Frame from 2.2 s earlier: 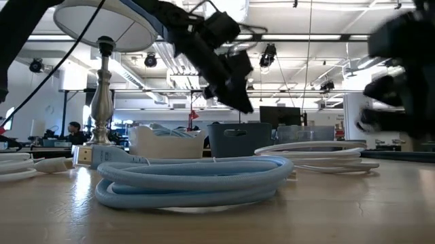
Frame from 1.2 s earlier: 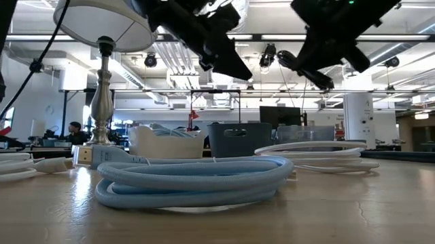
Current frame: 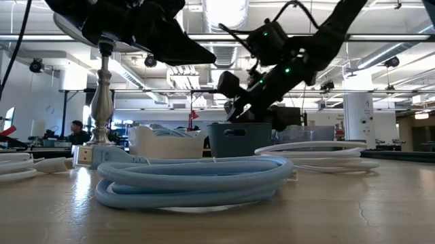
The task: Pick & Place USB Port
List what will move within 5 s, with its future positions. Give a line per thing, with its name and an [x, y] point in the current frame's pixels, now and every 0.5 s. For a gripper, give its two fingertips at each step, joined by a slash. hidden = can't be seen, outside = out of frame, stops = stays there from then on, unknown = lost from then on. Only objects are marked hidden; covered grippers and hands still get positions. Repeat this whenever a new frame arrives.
black coiled cable: [249, 118] [247, 127] [250, 134] stops
white coiled cable: [317, 157] [317, 157] [317, 157] [317, 157] [320, 155] [315, 151] [289, 149] [295, 119] [295, 98] [291, 97] [295, 109]
robot's right gripper: [228, 120]/[233, 123] [232, 123]/[242, 125] [239, 105]/[249, 106] [277, 126]/[283, 129] [308, 155]/[313, 152] [328, 171]/[333, 167] [300, 150]/[300, 149] [298, 101]/[298, 101] [302, 78]/[302, 78] [296, 72]/[296, 72] [307, 99]/[307, 99]

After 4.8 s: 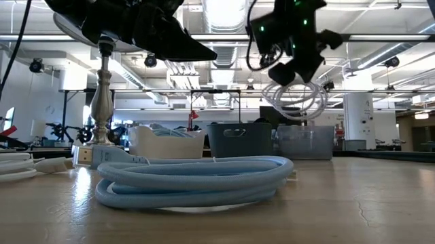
white coiled cable: [295, 100] [296, 123] [299, 135] stops
robot's left gripper: [217, 59]/[215, 58] [217, 59]/[215, 58] [217, 59]/[215, 58] [216, 59]/[215, 58] [216, 59]/[215, 59] [216, 60]/[215, 60] [222, 43]/[222, 42] [226, 35]/[225, 33] [225, 37]/[225, 35] [223, 44]/[222, 42] [222, 47]/[222, 44]
robot's right gripper: [307, 83]/[307, 83] [308, 108]/[308, 108] [309, 111]/[314, 108] [307, 117]/[311, 114] [288, 97]/[291, 96] [353, 74]/[361, 74] outside outside outside outside [343, 80]/[342, 80]

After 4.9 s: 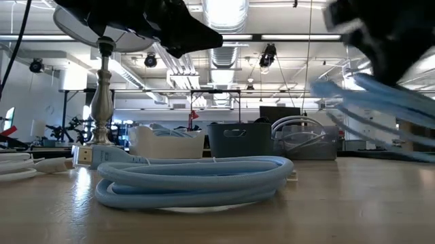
light blue coiled cable: [385, 117] [317, 79] [261, 48] [255, 47] [250, 46] [239, 53] [225, 63] [212, 74] [204, 87] [196, 99] [190, 99]
robot's left gripper: [222, 45]/[222, 42] [219, 53]/[219, 48] [231, 47]/[231, 41] [231, 60]/[233, 55] [228, 59]/[231, 54] [229, 56]/[232, 50] [221, 71]/[223, 69] [198, 68]/[200, 68] [194, 87]/[196, 87] [185, 105]/[187, 105] [185, 100]/[187, 101]
robot's right gripper: [380, 100]/[379, 100] [291, 40]/[291, 39] [275, 40]/[275, 40] [271, 40]/[271, 40] [270, 40]/[270, 40] [261, 42]/[261, 42] [259, 51]/[265, 50] [261, 59]/[269, 56] [261, 61]/[268, 59] [262, 64]/[268, 62] [261, 67]/[268, 65]

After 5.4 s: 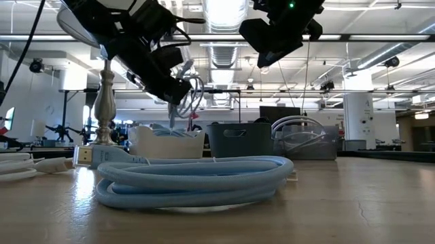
light blue coiled cable: [185, 96] [169, 95] [157, 106] [159, 112] [161, 116] [163, 121] [165, 126] [165, 129] stops
robot's left gripper: [175, 99]/[177, 100] [158, 97]/[160, 99] [149, 106]/[151, 108] [149, 110]/[154, 113] [151, 115]/[159, 119] [161, 117]/[169, 120] [156, 122]/[165, 126] [162, 123]/[171, 125] [183, 120]/[189, 119] [201, 104]/[205, 99] [203, 54]/[203, 44]
robot's right gripper: [260, 67]/[266, 65] [259, 66]/[265, 65] [259, 66]/[265, 65] [259, 66]/[264, 65] [259, 66]/[263, 65] [248, 74]/[254, 73] [245, 73]/[252, 72] [245, 73]/[252, 72] [244, 76]/[249, 76] [227, 84]/[231, 90] [236, 78]/[233, 90]

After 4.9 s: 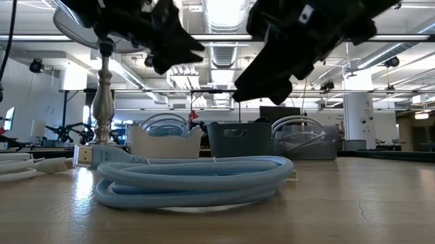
light blue coiled cable: [189, 180] [189, 180] [182, 181] [213, 179] [213, 179] [216, 170] [219, 159] [221, 147] [222, 139] [220, 140] [224, 129]
robot's left gripper: [203, 60]/[205, 52] [209, 80]/[208, 72] [206, 94]/[204, 87] [203, 97]/[201, 90] [201, 101]/[198, 95] [198, 104]/[197, 96] [200, 121]/[200, 111] [204, 123]/[205, 112] [205, 132]/[207, 121] [207, 130]/[208, 128] [216, 116]/[217, 115]
robot's right gripper: [236, 85]/[234, 96] [232, 98]/[231, 108] [227, 173]/[230, 175] [240, 143]/[240, 145] [244, 175]/[243, 174] [236, 176]/[236, 174] [240, 115]/[240, 115] [240, 127]/[240, 127] [235, 115]/[235, 115] [234, 111]/[236, 109] [233, 82]/[238, 78]

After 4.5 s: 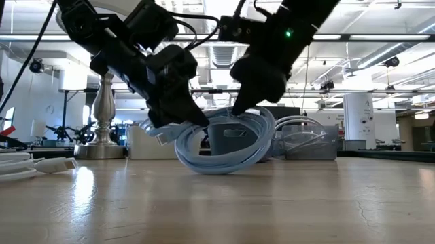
light blue coiled cable: [220, 140] [224, 129] [223, 119] [199, 112] [179, 108] [177, 113] [175, 119] [174, 123] [173, 115] stops
robot's left gripper: [207, 130]/[208, 128] [216, 116]/[217, 115] [209, 102]/[211, 102] [173, 81]/[175, 81] [166, 92]/[168, 93] [164, 89]/[166, 90] [163, 98]/[165, 99] [164, 105]/[166, 107] [164, 93]/[167, 94] [162, 99]/[165, 100] [162, 96]/[164, 98]
robot's right gripper: [234, 111]/[236, 109] [233, 82]/[238, 78] [232, 81]/[238, 78] [233, 83]/[239, 80] [234, 83]/[239, 80] [235, 86]/[241, 82] stops

